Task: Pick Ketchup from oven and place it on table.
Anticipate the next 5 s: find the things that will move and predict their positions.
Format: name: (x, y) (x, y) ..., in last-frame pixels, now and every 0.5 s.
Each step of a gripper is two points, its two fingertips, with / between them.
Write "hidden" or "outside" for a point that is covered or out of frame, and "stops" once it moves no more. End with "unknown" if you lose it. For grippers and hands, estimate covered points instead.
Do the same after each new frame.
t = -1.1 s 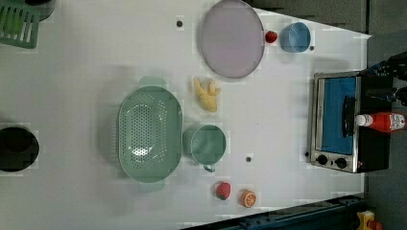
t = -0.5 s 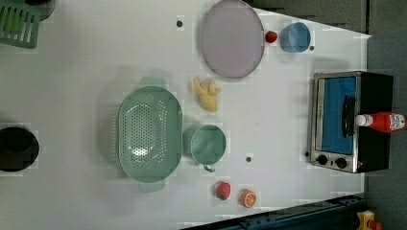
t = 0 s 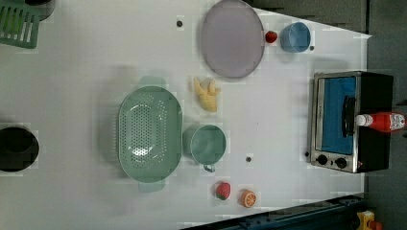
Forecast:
red ketchup bottle: (383, 121) (383, 121) (383, 121) (381, 122) (381, 121) (388, 109) (366, 92) (315, 99) (277, 121) (262, 130) (258, 126)
black robot gripper: outside outside outside (393, 110)/(393, 136) (391, 109)/(390, 133) (395, 96)/(397, 119) (371, 73)/(380, 99) (318, 78)/(332, 101) (279, 103)/(292, 121) (263, 114)/(276, 132) (271, 101)/(285, 122)

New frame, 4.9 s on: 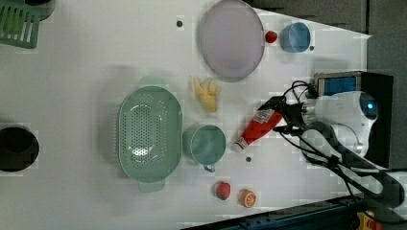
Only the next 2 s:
black robot gripper: (258, 109)/(273, 129) (313, 74)/(324, 101) (359, 57)/(378, 92) (377, 77)/(398, 110) (386, 79)/(403, 111)

